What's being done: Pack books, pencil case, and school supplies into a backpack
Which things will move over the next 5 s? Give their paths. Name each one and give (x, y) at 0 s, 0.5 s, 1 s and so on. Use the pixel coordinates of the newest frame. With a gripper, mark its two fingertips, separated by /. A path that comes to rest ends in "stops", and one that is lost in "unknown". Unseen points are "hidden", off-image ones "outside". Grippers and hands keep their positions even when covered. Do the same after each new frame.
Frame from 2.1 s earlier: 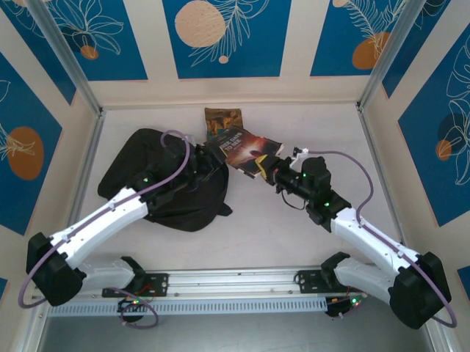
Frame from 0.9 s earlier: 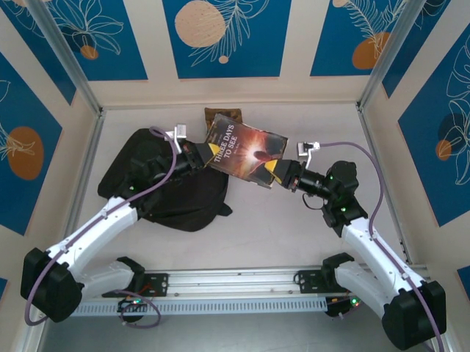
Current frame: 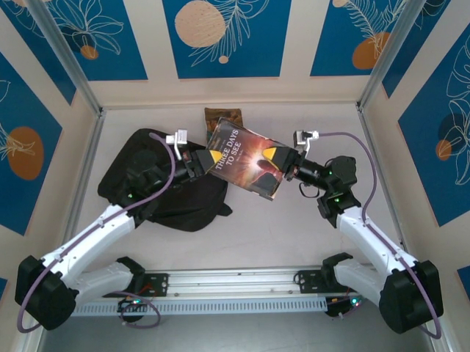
black backpack: (164, 180) (164, 180) (164, 180) (164, 180) (164, 180) (166, 180) (166, 181) (166, 181) (166, 180) (187, 189) (192, 191)
red-brown Three Days to See book: (248, 158) (267, 175) (275, 188) (276, 191) (275, 191) (243, 184) (231, 181) (220, 177) (222, 194) (219, 187) (189, 186)
robot's left gripper: (209, 141)/(210, 140) (180, 151)/(198, 147) (194, 171)/(210, 182) (200, 176)/(205, 179) (196, 169)/(196, 169) (175, 157)/(175, 157) (166, 155)/(186, 159) (167, 154)/(175, 156) (163, 142)/(163, 143) (190, 152)/(190, 152) (196, 149)/(196, 149)
robot's right gripper: (268, 144)/(267, 145) (288, 163)/(290, 164) (295, 176)/(297, 177) (296, 179)/(298, 181) (295, 178)/(297, 180) (262, 170)/(263, 172) (229, 161)/(230, 164) (229, 159)/(230, 162) (239, 178)/(240, 180) (232, 170)/(233, 172) (204, 169)/(205, 171)

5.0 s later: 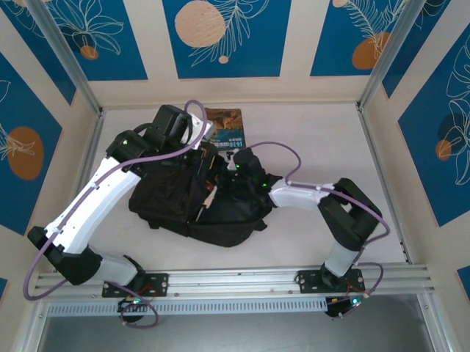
black backpack: (192, 191) (187, 183) (189, 188) (192, 191) (186, 193) (178, 189) (165, 178) (158, 171) (157, 171) (157, 171) (152, 171)
red-brown Three Days to See book: (189, 186) hidden (183, 192) (187, 197) (185, 197) (179, 194) (166, 183) (158, 176) (158, 176) hidden hidden
teal and orange book: (225, 130) (225, 130) (225, 130) (225, 130) (225, 130) (225, 130) (225, 130) (225, 130) (225, 130) (230, 134) (242, 143)
robot's left gripper: (196, 149)/(196, 149) (189, 143)/(190, 144) (181, 144)/(182, 144) (198, 167)/(199, 167) (186, 174)/(187, 174) (99, 132)/(100, 131) (116, 119)/(116, 118) (151, 139)/(153, 138) (143, 139)/(155, 134) (138, 130)/(156, 125) (173, 117)/(192, 115)
robot's right gripper: (203, 169)/(205, 171) (175, 156)/(183, 166) (197, 167)/(214, 178) (249, 166)/(263, 173) (274, 164)/(288, 174) (252, 135)/(266, 145) (242, 137)/(254, 146) (239, 128)/(245, 131) (232, 133)/(235, 134) (243, 143)/(248, 143) (256, 151)/(261, 151)

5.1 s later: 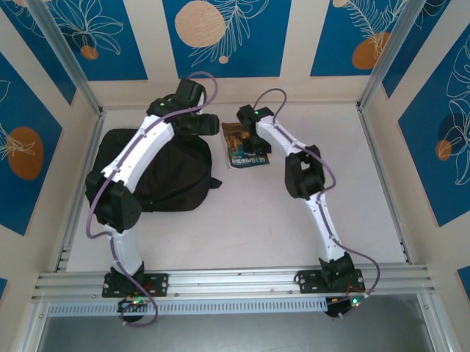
teal and orange book: (245, 145) (260, 166) (259, 188) (260, 199) (260, 200) (259, 201) (256, 197) (253, 193) (257, 197) (261, 199) (263, 187)
robot's left gripper: (180, 122)/(199, 121) (201, 138)/(220, 137) (214, 169)/(230, 169) (220, 183)/(230, 183) (224, 184)/(231, 185) (223, 184)/(230, 185) (222, 184)/(228, 185) (222, 185)/(229, 185) (227, 187)/(233, 187) (223, 189)/(234, 189) (215, 173)/(233, 173)
robot's right gripper: (259, 155)/(265, 155) (276, 176)/(283, 177) (264, 212)/(272, 213) (286, 190)/(295, 198) (280, 195)/(290, 202) (277, 197)/(286, 204) (274, 189)/(281, 197) (272, 183)/(278, 191) (265, 186)/(270, 193) (271, 193)/(274, 196) (280, 184)/(282, 185)

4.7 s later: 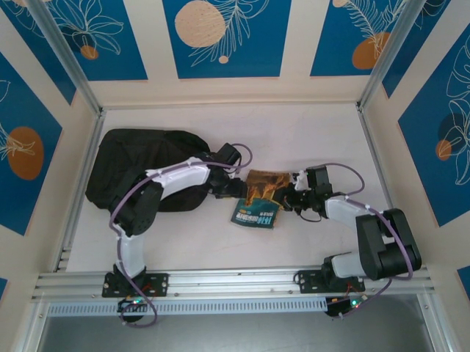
teal and orange book: (261, 199) (264, 179) (248, 187) (249, 184) (250, 181) (240, 154) (235, 130) (244, 133) (263, 156) (280, 182) (279, 182)
robot's left gripper: (221, 188)/(233, 188) (210, 164)/(229, 164) (212, 169)/(229, 174) (221, 170)/(233, 172) (228, 167)/(228, 167) (215, 148)/(215, 148) (210, 130)/(210, 130) (210, 133)/(210, 132) (184, 132)/(208, 126) (188, 158)/(205, 163) (186, 165)/(192, 167)
robot's right gripper: (274, 195)/(275, 196) (277, 173)/(278, 174) (260, 178)/(261, 177) (261, 176)/(261, 175) (265, 170)/(265, 169) (268, 163)/(268, 166) (260, 146)/(255, 153) (262, 139)/(262, 139) (296, 160)/(296, 162) (295, 183)/(296, 184) (296, 182)/(297, 183)

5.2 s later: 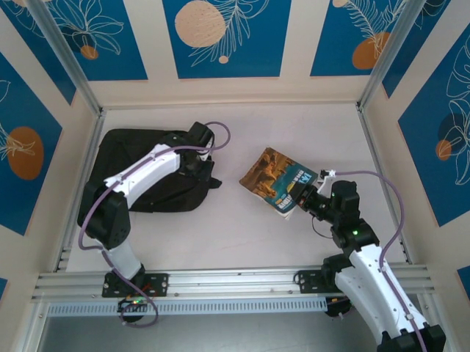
black backpack: (152, 171) (167, 173) (182, 183) (192, 190) (192, 190) (191, 191) (186, 196) (187, 195) (190, 190) (192, 187) (194, 187)
red-brown Three Days to See book: hidden (178, 177) hidden hidden (201, 201) (199, 203) (195, 210) (197, 210) (201, 202) (203, 197) hidden
teal and orange book: (278, 182) (271, 176) (254, 177) (241, 177) (236, 176) (235, 181) (232, 193) (217, 189) (197, 185) (184, 183) hidden
robot's left gripper: (189, 166)/(189, 166) (187, 150)/(187, 150) (194, 155)/(194, 155) (174, 137)/(199, 136) (193, 150)/(206, 152) (184, 144)/(185, 144) (171, 140)/(171, 140) (177, 140)/(178, 141) (190, 140)/(191, 141) (200, 132)/(200, 132) (206, 143)/(224, 144)
robot's right gripper: (295, 182)/(296, 183) (288, 176)/(289, 177) (272, 174)/(272, 176) (253, 164)/(253, 166) (249, 166)/(249, 167) (251, 171)/(252, 173) (250, 185)/(251, 186) (233, 180)/(234, 181) (210, 176)/(211, 178) (205, 176)/(216, 182) (257, 179)/(265, 180)

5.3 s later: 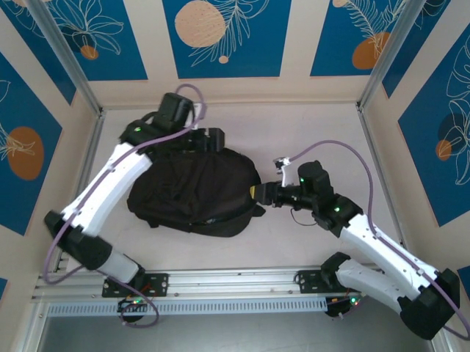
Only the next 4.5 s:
robot's left gripper: (181, 134)/(206, 131) (130, 179)/(156, 164) (135, 220)/(149, 204) (147, 216)/(155, 201) (153, 202)/(153, 202) stops
robot's right gripper: (254, 183)/(262, 182) (215, 210)/(226, 205) (209, 215)/(220, 209) (208, 213)/(220, 210) (208, 215)/(219, 212) (199, 218)/(210, 216) (189, 217)/(199, 215) (187, 214)/(196, 214) (191, 217)/(197, 217) (196, 221)/(198, 221)

